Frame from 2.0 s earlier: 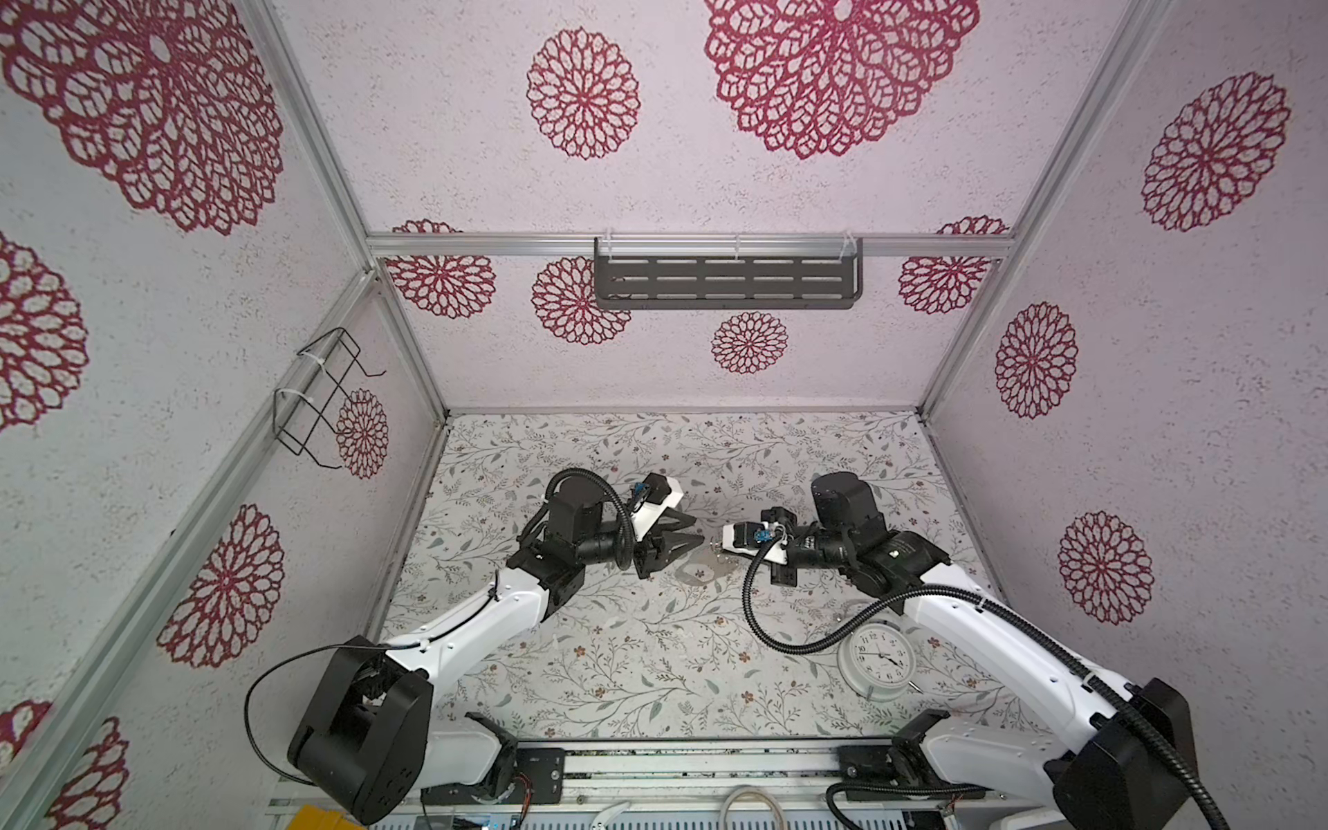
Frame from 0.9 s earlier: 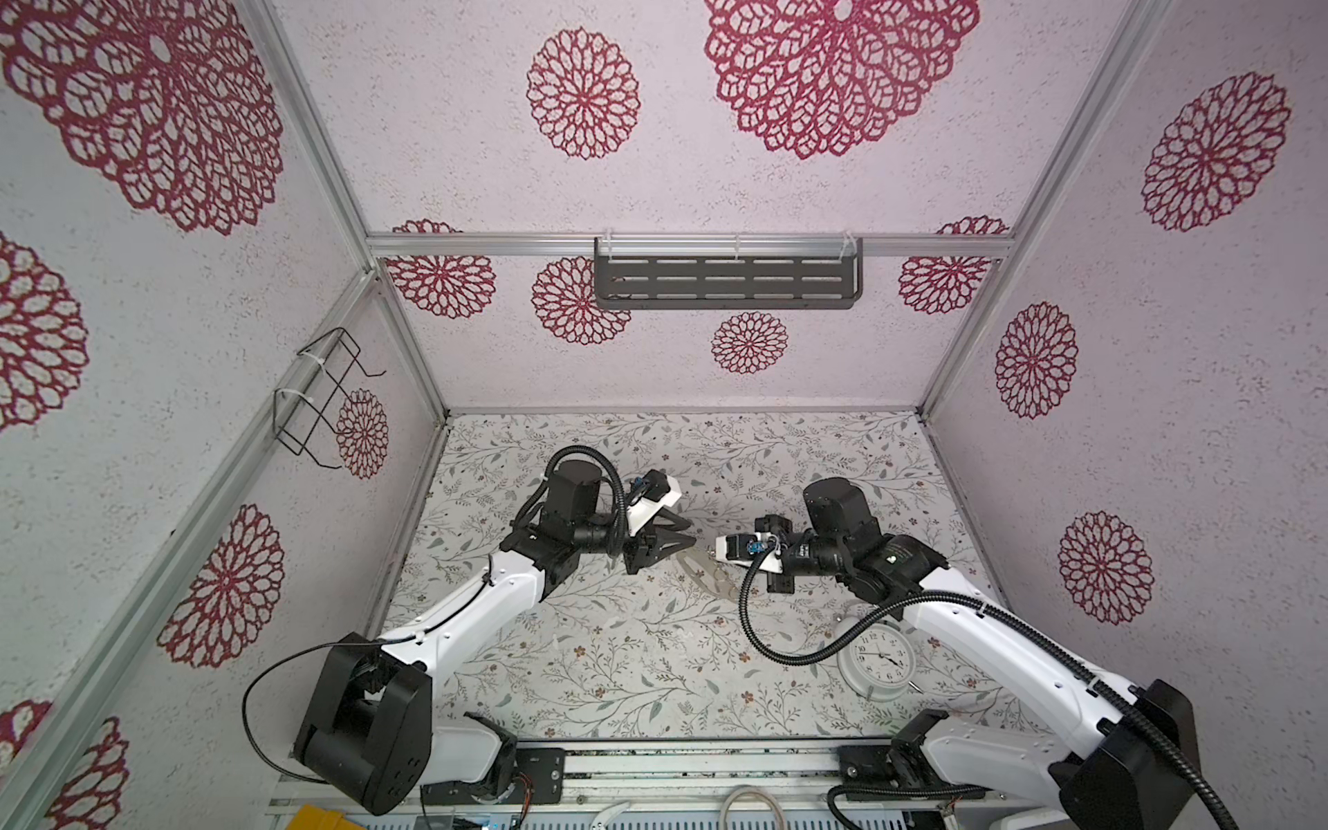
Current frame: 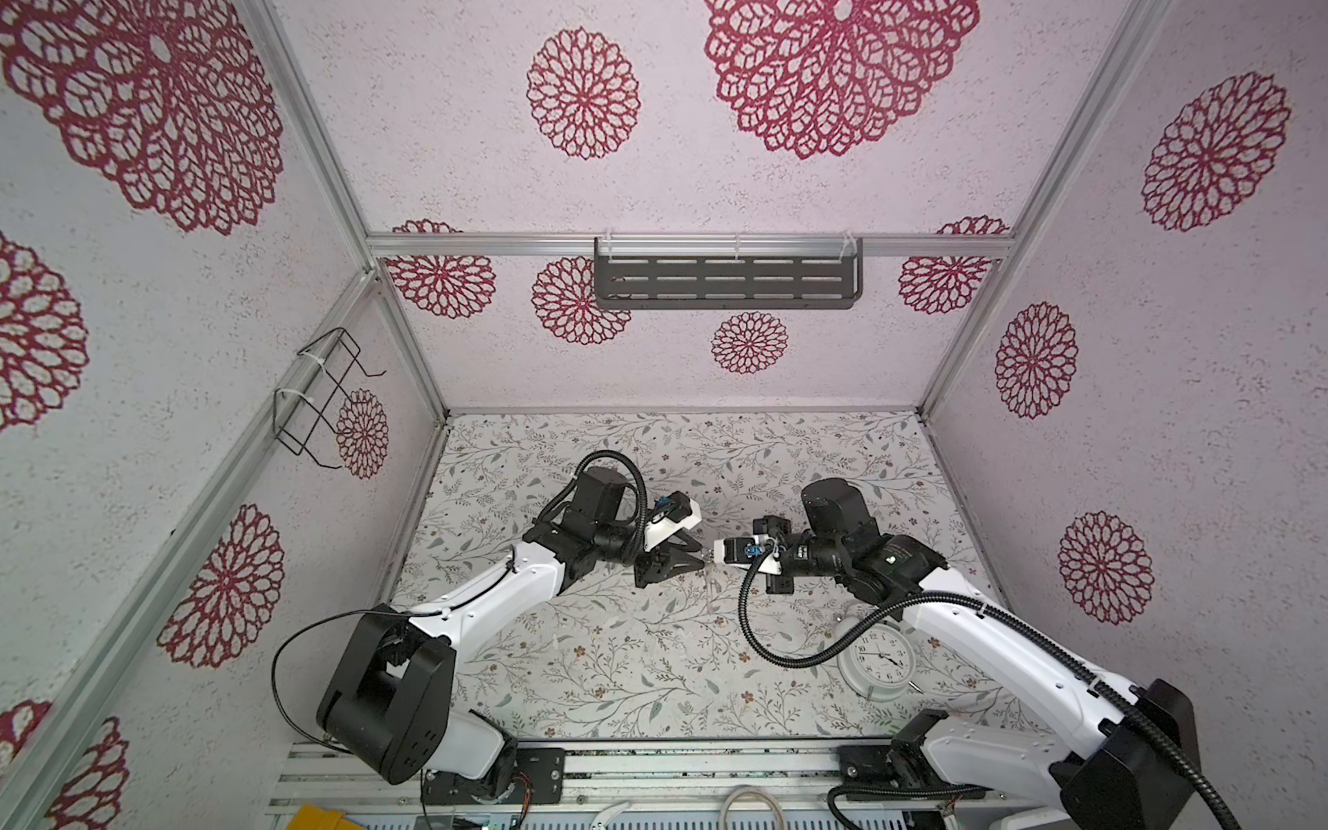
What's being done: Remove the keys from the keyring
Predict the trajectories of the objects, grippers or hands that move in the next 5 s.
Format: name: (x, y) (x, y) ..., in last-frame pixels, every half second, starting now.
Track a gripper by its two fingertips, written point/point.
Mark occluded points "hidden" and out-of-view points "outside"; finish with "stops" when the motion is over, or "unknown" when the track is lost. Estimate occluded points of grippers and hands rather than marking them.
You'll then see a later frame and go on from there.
robot's left gripper: (700, 549)/(703, 565) (701, 537)/(705, 553) (704, 539)/(708, 553) (706, 546)/(709, 560) (707, 555)/(708, 559) (705, 544)/(709, 561) (694, 544)/(699, 562) (671, 539)/(679, 556) (665, 533)/(675, 551) (663, 524)/(675, 544) (684, 532)/(694, 553)

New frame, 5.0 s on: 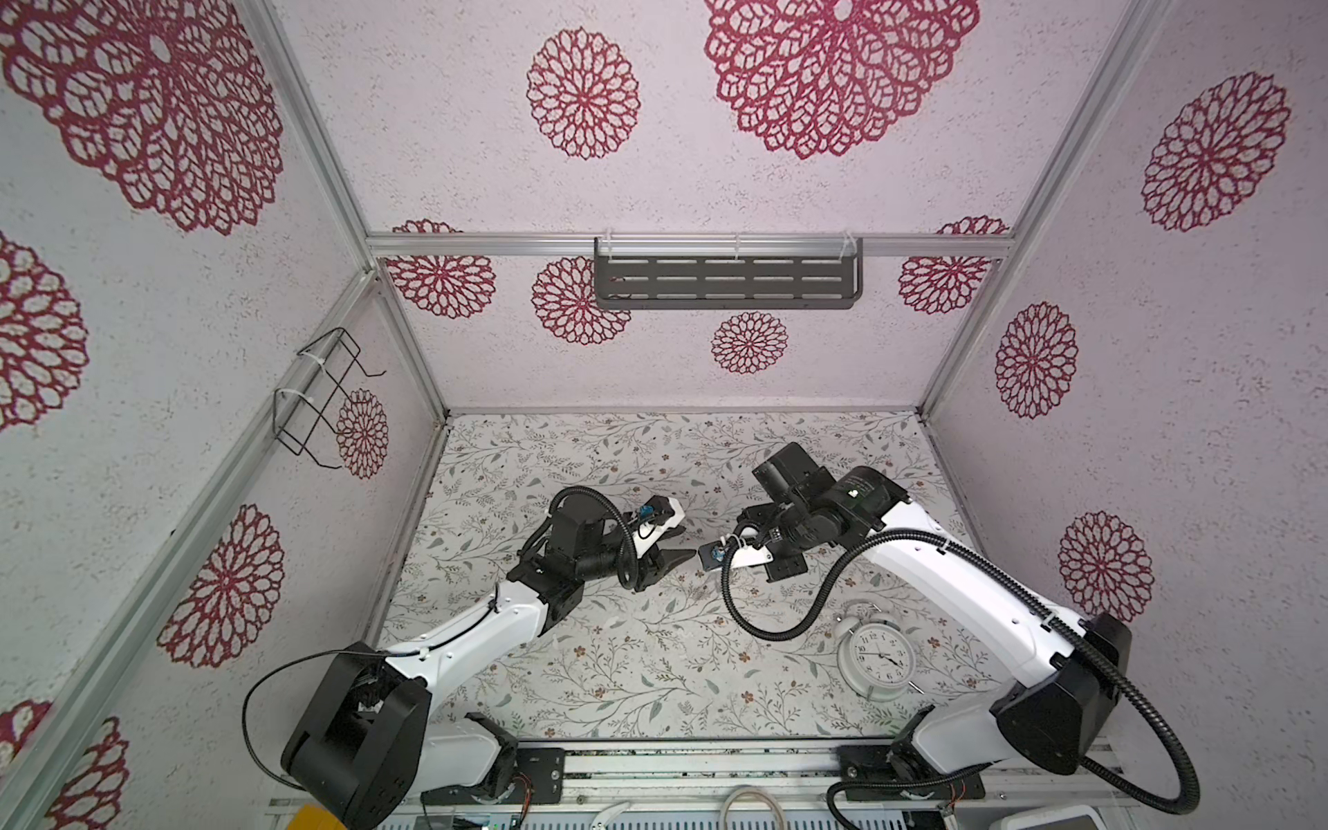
robot's left gripper: (684, 532)/(694, 553) (704, 541)/(712, 563) (711, 545)/(716, 563) (715, 553)/(719, 566) (719, 553)/(720, 561) (718, 558)/(719, 565) (715, 552)/(719, 562) (716, 549)/(720, 563) (717, 549)/(720, 559) (717, 549)/(717, 549) (714, 546)/(714, 546)

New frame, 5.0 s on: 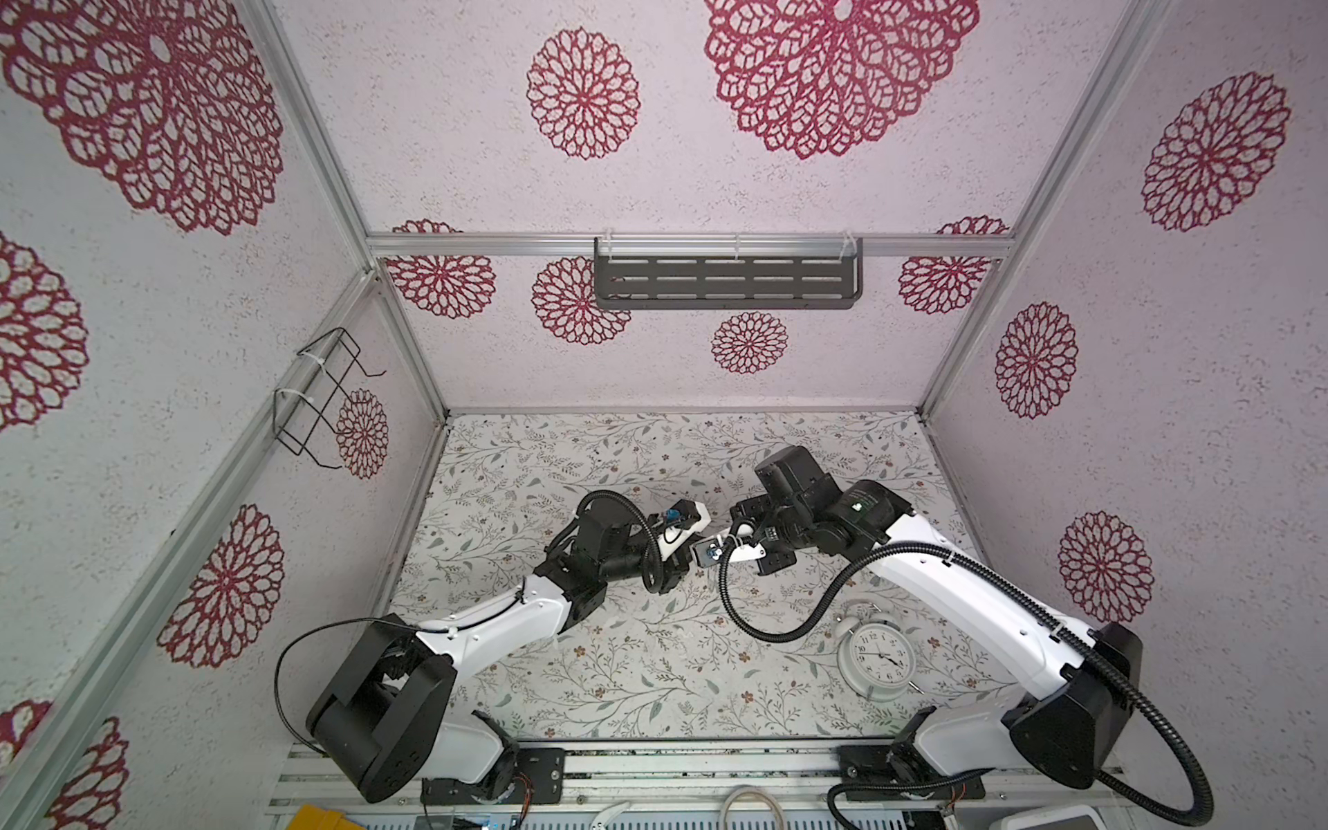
robot's left gripper: (714, 546)/(714, 546) (709, 548)/(709, 548) (706, 544)/(706, 544) (705, 544)/(705, 544) (706, 551)/(706, 551) (707, 552)/(707, 552) (706, 552)/(706, 552) (708, 544)/(708, 544) (689, 533)/(698, 548) (679, 518)/(688, 537) (706, 519)/(711, 540)

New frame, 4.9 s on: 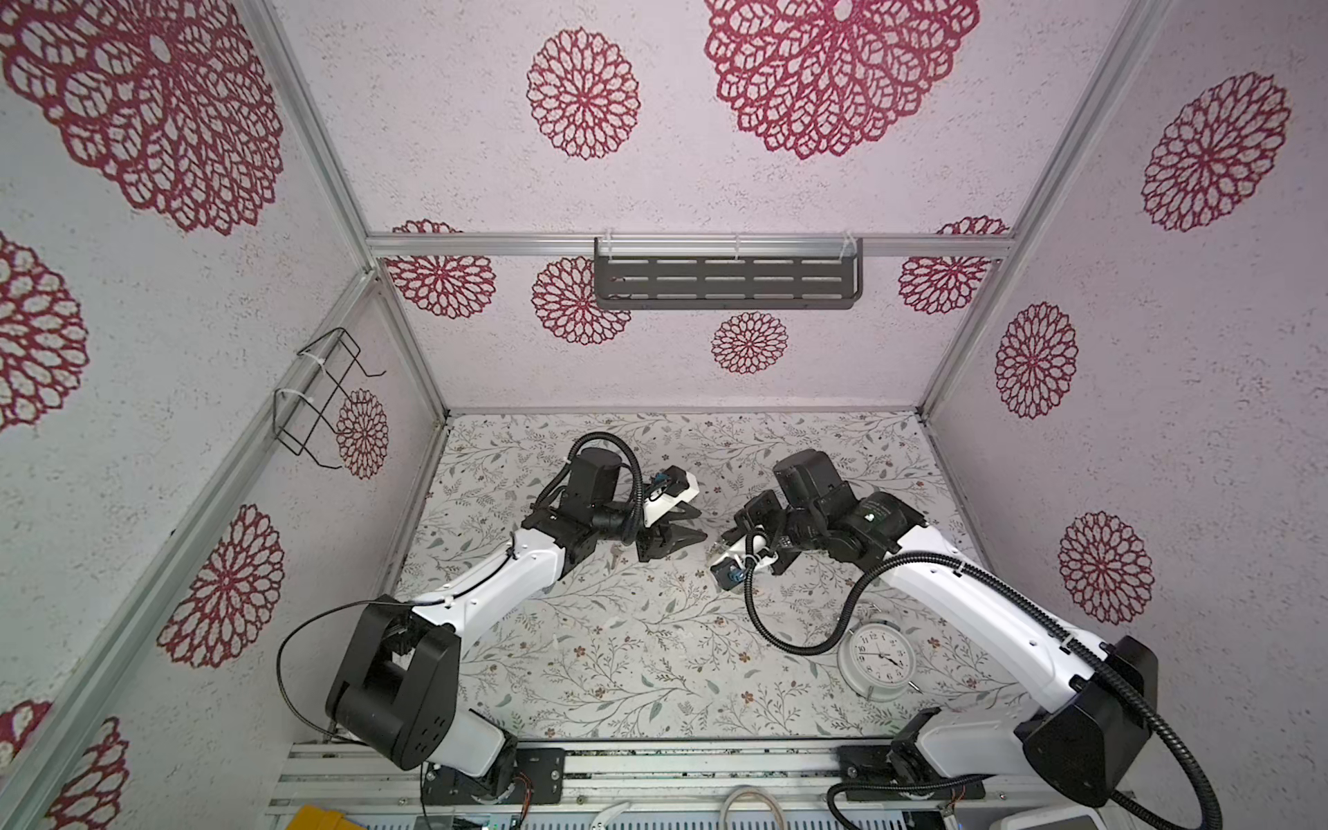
robot's right gripper: (727, 538)/(726, 537) (722, 529)/(721, 528) (718, 521)/(717, 520) (714, 514)/(714, 512) (715, 514)/(714, 513) (715, 514)/(715, 512) (720, 515)/(720, 513) (726, 514)/(726, 512) stops

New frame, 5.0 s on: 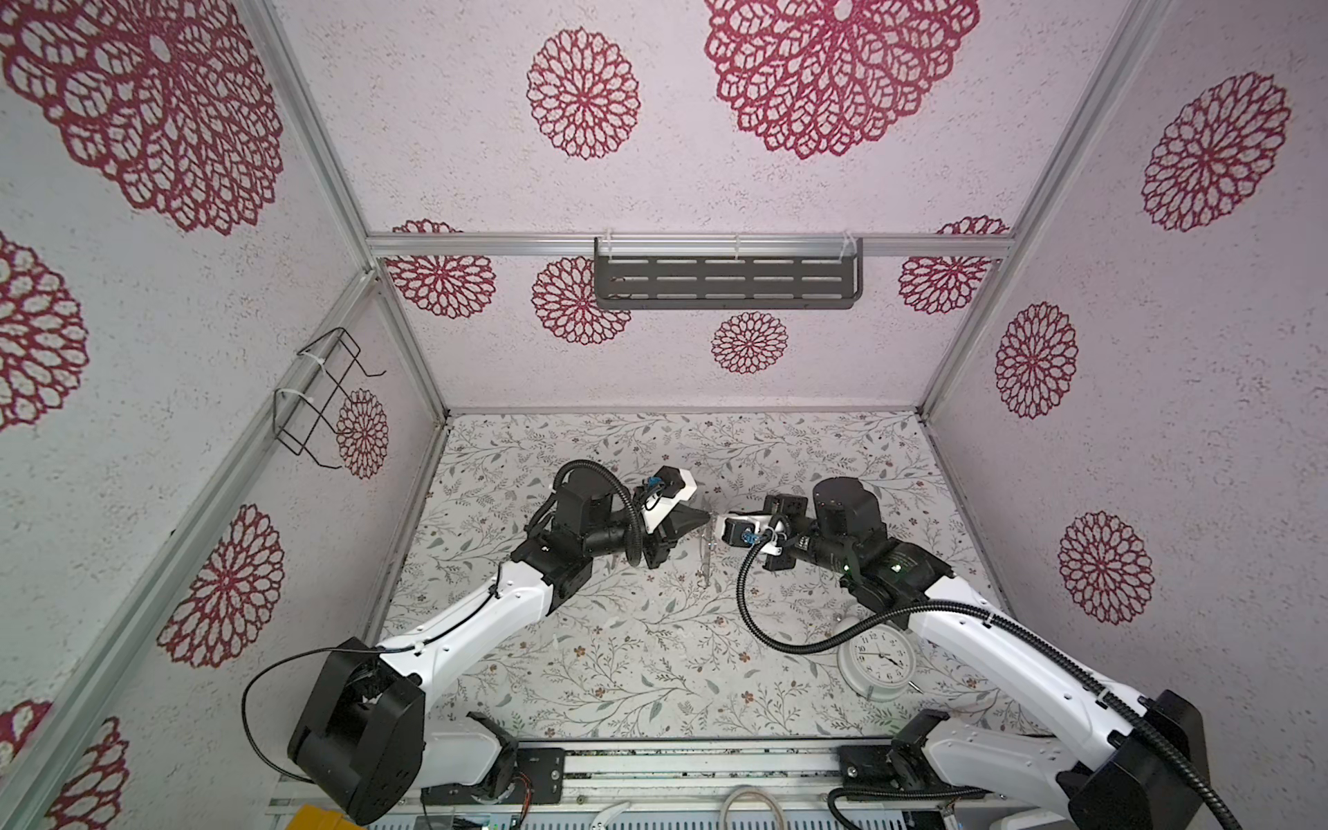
flat metal keyring plate: (703, 554) (703, 546) (710, 539) (707, 534) (697, 525) (710, 527) (730, 534) (789, 552) (776, 556) stops
robot's left gripper: (705, 515)/(705, 515) (702, 507)/(702, 507) (705, 503)/(705, 503) (707, 498)/(707, 498) (710, 494)/(710, 494) (706, 493)/(709, 496) (679, 492)/(689, 504) (668, 505)/(679, 516) (647, 503)/(660, 511) (593, 499)/(609, 504) (559, 495)/(583, 500)
robot's right gripper: (733, 516)/(733, 514) (729, 512)/(729, 510) (725, 513)/(725, 511) (718, 517)/(718, 516) (719, 512)/(719, 511) (729, 513)/(730, 512) (736, 530)/(736, 528) (766, 542)/(766, 540) (779, 550)/(780, 549) (721, 557)/(721, 556) (704, 567)/(712, 523)

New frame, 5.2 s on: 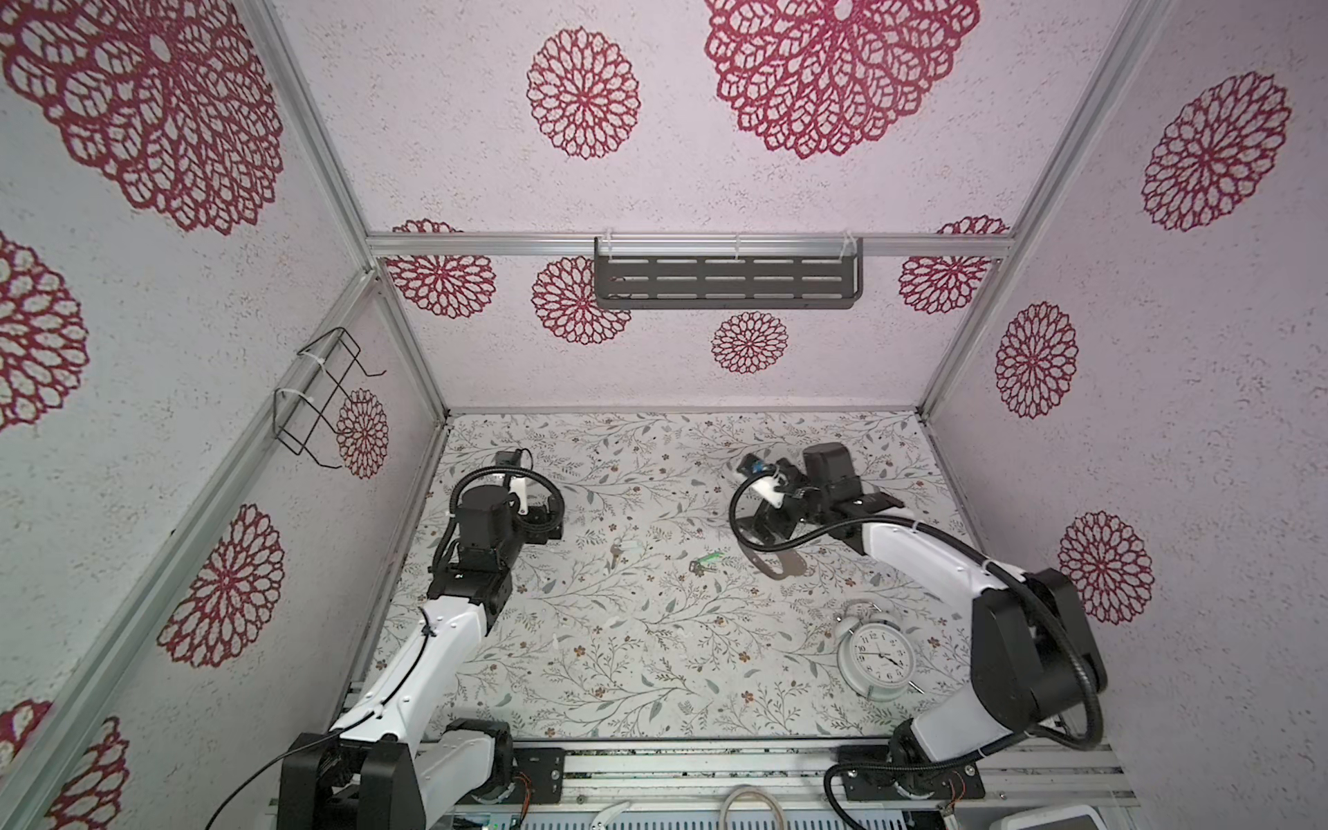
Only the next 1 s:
robot's left gripper: (505, 492)/(557, 494) (451, 541)/(503, 528) (473, 525)/(523, 518)
robot's right gripper: (735, 523)/(758, 481) (846, 543)/(898, 538) (846, 546)/(897, 546)

